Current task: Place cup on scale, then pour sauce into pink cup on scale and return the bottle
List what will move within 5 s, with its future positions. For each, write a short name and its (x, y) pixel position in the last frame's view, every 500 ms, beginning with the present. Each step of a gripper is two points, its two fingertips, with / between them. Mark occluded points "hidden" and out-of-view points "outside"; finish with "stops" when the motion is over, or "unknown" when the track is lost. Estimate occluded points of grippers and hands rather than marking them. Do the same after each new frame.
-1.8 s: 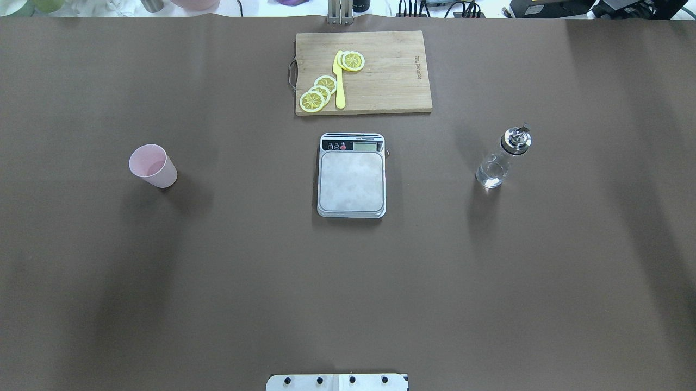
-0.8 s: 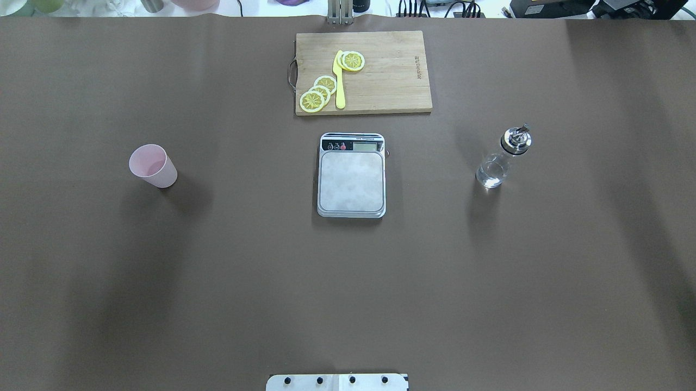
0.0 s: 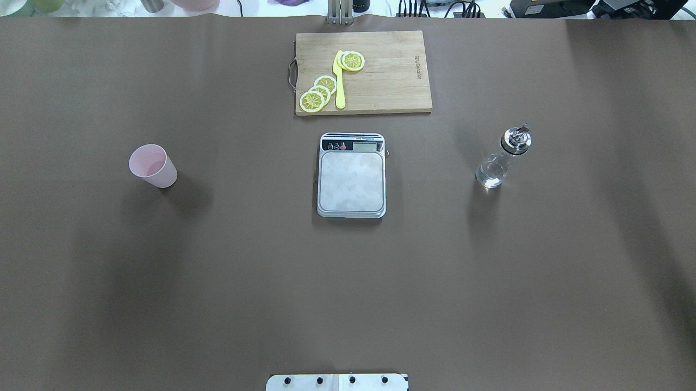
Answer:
pink plastic cup: (153, 166) (153, 166) (153, 166) (153, 166) (153, 166) (153, 166) (153, 166) (153, 166) (153, 168) (154, 167) (166, 158)
robot's left gripper: outside outside outside outside/(6, 99) (34, 97)/(72, 99) (90, 118)/(129, 121) (106, 144)/(144, 150) (124, 157)/(143, 160) (133, 160)/(134, 160) (134, 159)/(135, 159) (141, 154)/(141, 154)
robot's right gripper: outside outside outside (694, 144)/outside (673, 153)/outside stops

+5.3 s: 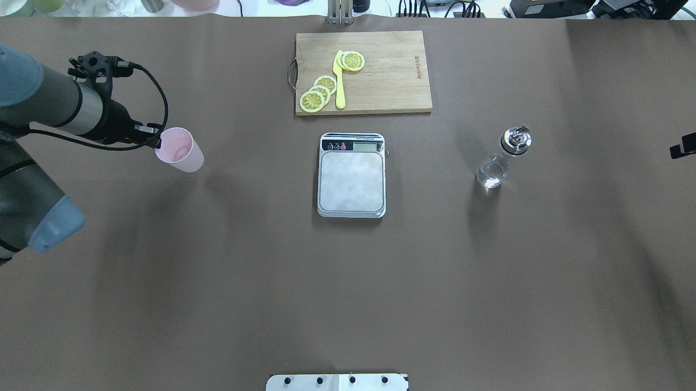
pink plastic cup: (179, 150) (248, 144) (307, 153) (342, 160) (351, 163) (352, 166) stops
robot's left gripper: (161, 143)/(161, 143) (226, 137)/(227, 137) (287, 147)/(287, 147) (324, 154)/(325, 154) (333, 156)/(334, 156) (334, 160)/(334, 160) (335, 162)/(336, 162) (330, 163)/(344, 161) (259, 142)/(304, 143) (100, 107)/(146, 122) outside
robot's right gripper: (673, 155)/outside (673, 155)/outside (673, 155)/outside (673, 155)/outside (673, 154)/outside (673, 155)/outside (673, 155)/outside (673, 154)/outside (663, 152)/outside (603, 163)/(645, 163) (547, 183)/(592, 185)

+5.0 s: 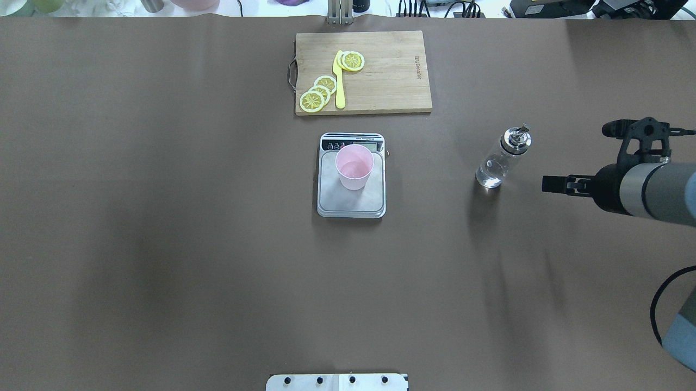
robot's right gripper: (545, 183)/(589, 186) (519, 197)/(563, 198) (496, 193)/(538, 193) (490, 186)/(532, 186) (484, 175)/(525, 175) (482, 167)/(523, 166) (485, 168)/(525, 168) (477, 166)/(517, 166) (475, 164)/(514, 163) (481, 163)/(511, 163) (478, 159)/(505, 160)

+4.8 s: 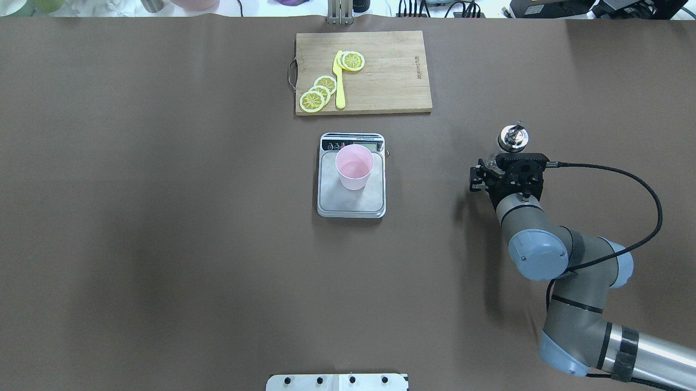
clear glass bottle with metal spout: (501, 156) (502, 153) (502, 150) (501, 150) (497, 148) (495, 142) (480, 131) (461, 135) (447, 139) stops
robot's right gripper: (480, 162)/(508, 162) (479, 157)/(506, 157) (478, 153)/(506, 153) (479, 153)/(508, 152) (486, 152)/(515, 146) (496, 142)/(524, 132) (482, 136)/(508, 123) (471, 140)/(495, 126) (460, 142)/(481, 127) (459, 141)/(479, 126) (459, 141)/(476, 124)

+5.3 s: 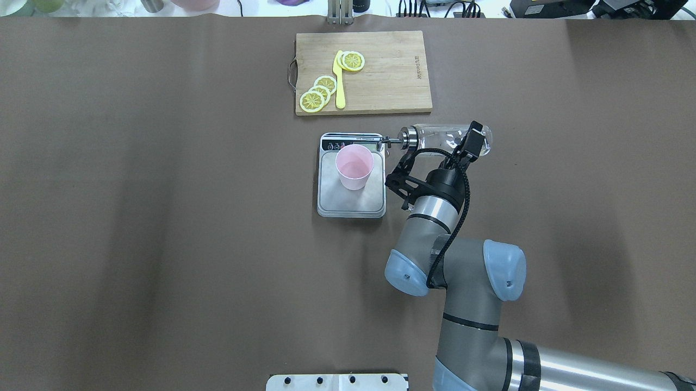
clear glass bottle with metal spout: (443, 139) (444, 140) (442, 140) (439, 139) (437, 138) (438, 134) (439, 129) (442, 126) (442, 124) (443, 121) (440, 119)
robot's right gripper: (461, 141)/(476, 124) (464, 140)/(478, 123) (465, 138)/(477, 121) (462, 137)/(472, 118) (463, 137)/(471, 118) (465, 133)/(472, 115) (466, 125)/(472, 106) (469, 121)/(474, 102) (469, 119)/(474, 100) stops

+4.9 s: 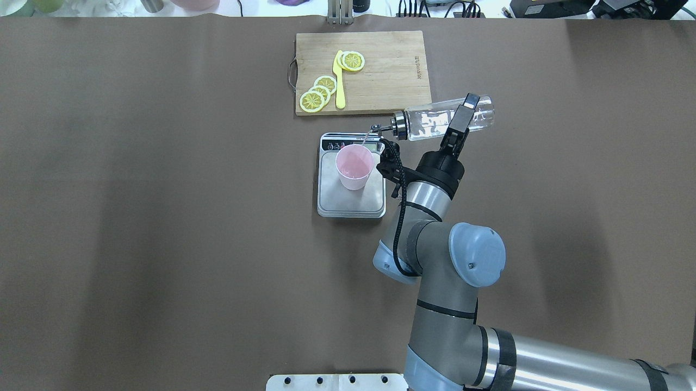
clear glass bottle with metal spout: (440, 118) (438, 119) (446, 120) (457, 122) (475, 120) (508, 96) (555, 104) (592, 119) (614, 132) (620, 137) (621, 139)
robot's right gripper: (467, 115)/(474, 95) (464, 116)/(474, 98) (468, 123)/(483, 105) (473, 131)/(496, 114) (477, 137)/(507, 124) (501, 125)/(535, 113) (537, 130)/(570, 121) (562, 139)/(592, 133) (579, 145)/(607, 141) (586, 150)/(613, 146) (588, 151)/(615, 148)

